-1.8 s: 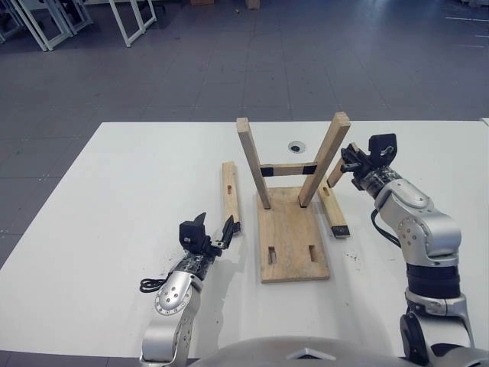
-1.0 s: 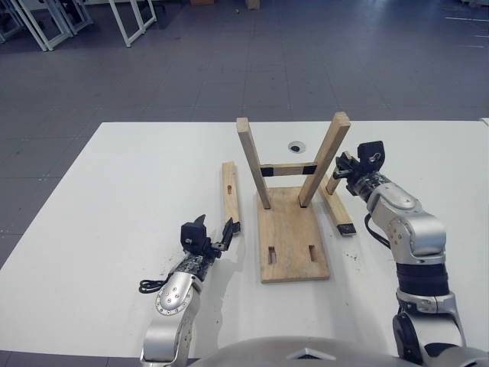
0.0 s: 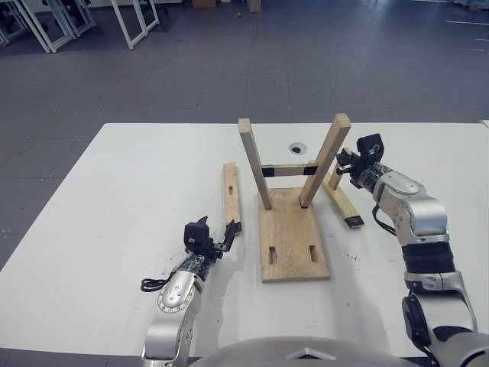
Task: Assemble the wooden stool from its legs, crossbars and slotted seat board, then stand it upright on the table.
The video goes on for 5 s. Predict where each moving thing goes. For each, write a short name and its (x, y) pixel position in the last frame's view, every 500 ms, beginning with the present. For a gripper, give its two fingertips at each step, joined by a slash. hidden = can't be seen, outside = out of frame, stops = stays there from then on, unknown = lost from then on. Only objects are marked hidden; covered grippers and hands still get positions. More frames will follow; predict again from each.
short wooden crossbar with black ends: (341, 169) (355, 182) (355, 182) (355, 182) (357, 181) (362, 180) (380, 146) (374, 79) (299, 126) (293, 158) (289, 220)
slotted wooden leg: (335, 193) (351, 206) (351, 206) (351, 206) (352, 205) (356, 203) (356, 169) (303, 108) (232, 166) (230, 187) (231, 223)
left gripper: (207, 216)/(234, 219) (203, 216)/(230, 219) (204, 215)/(230, 217) (205, 214)/(231, 216) (204, 211)/(231, 214) (201, 206)/(227, 208) (211, 199)/(233, 203) (256, 186)/(264, 196) (270, 179)/(271, 186) (271, 191)/(271, 202) (262, 219)/(265, 243)
right gripper: (336, 154)/(346, 149) (351, 177)/(361, 163) (354, 138)/(378, 132) (367, 91)/(387, 90) (362, 130)/(381, 129) (359, 179)/(378, 177) (357, 197)/(375, 194) (328, 166)/(343, 158) (284, 218)/(289, 199) (296, 229)/(297, 212) (329, 254)/(340, 241)

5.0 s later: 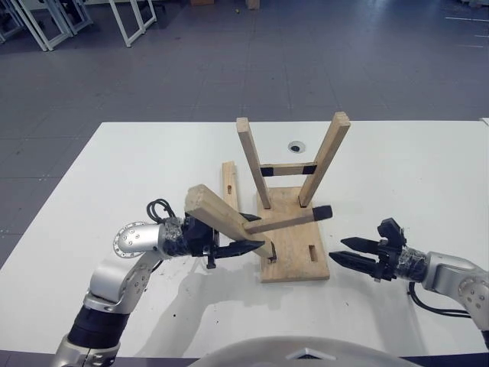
short wooden crossbar with black ends: (289, 220) (293, 234) (297, 236) stops
slotted wooden leg: (231, 223) (239, 232) (248, 227) stops
slotted wooden leg: (231, 197) (231, 197) (231, 197) (231, 197) (231, 197) (230, 197) (199, 161) (206, 96) (294, 87) (324, 112) (352, 143)
left gripper: (262, 219)/(265, 243) (268, 228)/(270, 251) (273, 225)/(272, 247) (231, 205)/(246, 220) (212, 196)/(236, 205) (219, 205)/(237, 210) (193, 187)/(204, 188) (184, 149)/(195, 153) (230, 152)/(243, 166) (237, 163)/(250, 179) (229, 170)/(242, 185)
right gripper: (329, 254)/(340, 241) (322, 252)/(335, 238) (303, 264)/(318, 236) (313, 240)/(336, 220) (322, 220)/(351, 208) (328, 209)/(358, 200) (332, 178)/(354, 173) (314, 129)/(323, 124) (275, 109)/(286, 95) (282, 112)/(291, 94) (316, 148)/(319, 128)

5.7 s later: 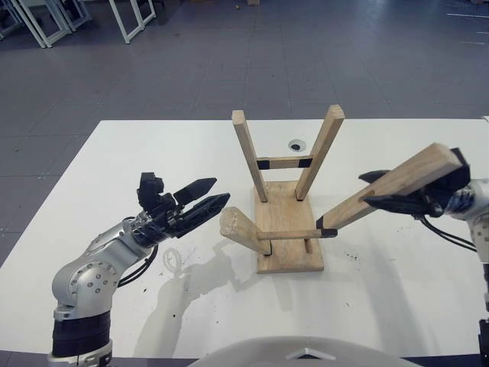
wooden stool seat with attached leg frame: (287, 201) (285, 196) (282, 190) (281, 184) (286, 175) (287, 171) (287, 170) (286, 170) (289, 171) stops
short wooden crossbar with black ends: (297, 234) (290, 225) (282, 216) (276, 206) (275, 190) (274, 185) (273, 183) (273, 185) (277, 187) stops
slotted wooden leg: (245, 230) (240, 219) (234, 208) (231, 195) (237, 177) (236, 169) (234, 163) (234, 167) (239, 170) stops
slotted wooden leg: (391, 187) (367, 195) (344, 202) (323, 206) (317, 194) (312, 189) (308, 186) (311, 188) (316, 188) stops
left gripper: (217, 179)/(230, 194) (200, 175)/(218, 187) (183, 170)/(205, 179) (179, 158)/(206, 166) (230, 118)/(256, 130) (254, 135)/(275, 151) (271, 167)/(286, 186) (168, 136)/(189, 144) (188, 149)/(206, 158) (190, 154)/(206, 161) (204, 97)/(220, 97)
right gripper: (363, 199)/(358, 177) (340, 206)/(338, 184) (317, 213)/(318, 191) (298, 216)/(301, 195) (292, 202)/(299, 182) (288, 196)/(295, 177) (283, 193)/(290, 175) (287, 197)/(293, 178) (292, 198)/(297, 179) stops

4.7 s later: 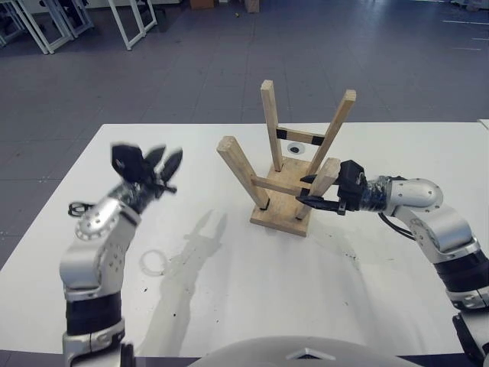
wooden stool seat with attached leg frame: (292, 172) (291, 172) (285, 172) (280, 171) (276, 170) (276, 169) (277, 169) (284, 168) (268, 182) stops
short wooden crossbar with black ends: (280, 187) (280, 187) (277, 188) (275, 188) (271, 187) (271, 187) (272, 187) (267, 180) (228, 173) stops
slotted wooden leg: (242, 171) (241, 171) (239, 174) (235, 175) (231, 175) (231, 175) (232, 174) (232, 161) (220, 192) (228, 198) (227, 197)
slotted wooden leg: (319, 188) (318, 188) (316, 186) (314, 185) (311, 185) (310, 184) (312, 185) (303, 184) (322, 181) (329, 175) (328, 175)
left gripper: (165, 145)/(182, 149) (231, 65)/(245, 63) outside outside (186, 191)/(196, 193) (192, 202)/(202, 203) (196, 207)/(206, 208) (191, 212)/(201, 213) (183, 213)/(193, 213) (159, 149)/(174, 164) (213, 166)/(219, 190)
right gripper: (295, 198)/(300, 179) (294, 197)/(299, 178) (293, 197)/(297, 178) (301, 178)/(312, 157) (316, 147)/(338, 123) (317, 56)/(357, 44) (293, 106)/(326, 99) (345, 122)/(381, 106) (256, 146)/(283, 119) (359, 41)/(376, 31) (360, 173)/(361, 154)

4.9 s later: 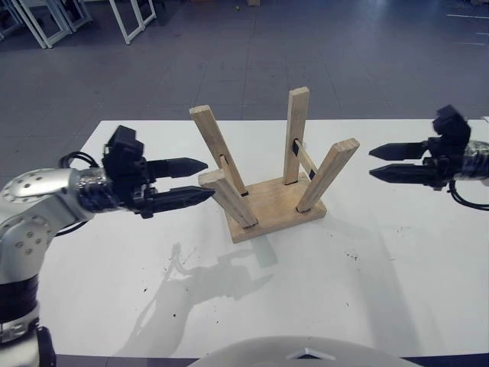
wooden stool seat with attached leg frame: (270, 180) (271, 178) (274, 264) (267, 256) (262, 250) (262, 250) (262, 249) (262, 245) (268, 242) (275, 161) (280, 157)
short wooden crossbar with black ends: (227, 173) (227, 170) (215, 236) (216, 222) (216, 211) (216, 211) (217, 209) (218, 204) (214, 222) (228, 182) (232, 184)
slotted wooden leg: (228, 198) (225, 195) (196, 259) (200, 226) (204, 199) (205, 199) (207, 197) (209, 192) (211, 193) (226, 211) (231, 212)
slotted wooden leg: (329, 175) (328, 177) (342, 252) (316, 214) (296, 184) (296, 185) (297, 185) (299, 183) (313, 184) (317, 213) (322, 211)
left gripper: (209, 166)/(215, 191) (228, 167)/(234, 186) (204, 213)/(193, 225) (188, 173)/(184, 183) (170, 157)/(174, 170) (177, 219)/(184, 255) (211, 245)/(215, 284) (212, 244)/(227, 266) (206, 238)/(217, 252) (210, 140)/(217, 135) (185, 143)/(210, 138)
right gripper: (369, 172)/(368, 153) (325, 179)/(331, 158) (352, 249)/(358, 226) (337, 211)/(339, 197) (330, 194)/(333, 183) (341, 249)/(344, 217) (320, 270)/(321, 232) (304, 259)/(316, 235) (322, 245)/(329, 232) (319, 138)/(326, 143) (326, 145)/(348, 146)

